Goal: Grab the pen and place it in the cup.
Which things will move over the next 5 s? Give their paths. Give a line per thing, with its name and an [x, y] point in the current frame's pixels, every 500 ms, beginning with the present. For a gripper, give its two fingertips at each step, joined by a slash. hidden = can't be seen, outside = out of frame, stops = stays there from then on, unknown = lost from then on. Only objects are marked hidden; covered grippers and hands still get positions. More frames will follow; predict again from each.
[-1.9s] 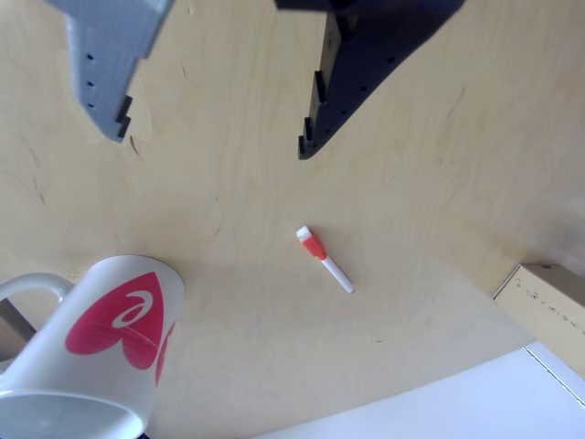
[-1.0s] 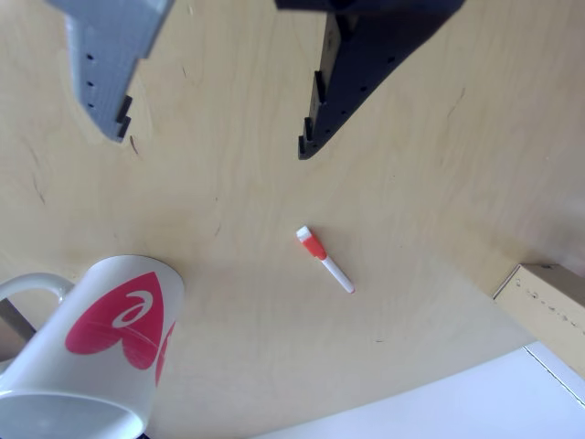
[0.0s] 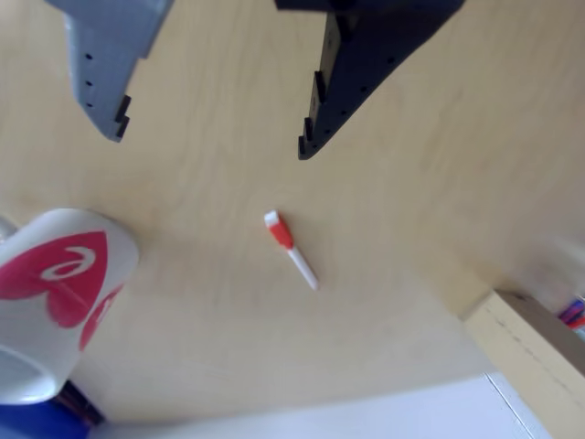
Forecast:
red and white marker pen: [292, 251] [261, 183] [257, 173] [233, 126] [228, 109] [237, 122] [248, 139] [255, 155] [243, 165] [238, 170] [249, 170]
grey and black robot gripper: [118, 141]/[302, 158] [118, 141]/[302, 158] [37, 108]/[302, 158] [10, 96]/[302, 158] [7, 95]/[302, 158] [7, 95]/[302, 158] [7, 95]/[302, 158] [7, 95]/[302, 158] [7, 95]/[302, 158] [9, 96]/[302, 158] [68, 110]/[302, 158]

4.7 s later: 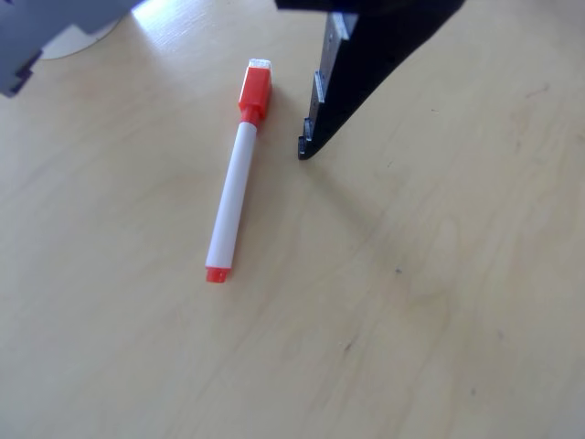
red and white marker pen: [238, 171] [257, 170] [276, 169] [292, 168] [292, 168] [292, 168] [292, 168] [292, 168] [292, 168] [287, 133] [306, 133]
grey and black robot gripper: [11, 97]/[302, 158] [106, 119]/[302, 158] [202, 141]/[302, 158] [278, 158]/[303, 158] [278, 158]/[303, 158] [278, 158]/[303, 158] [278, 158]/[303, 158] [278, 158]/[303, 158] [278, 158]/[303, 158] [237, 159]/[302, 158] [206, 160]/[302, 158]

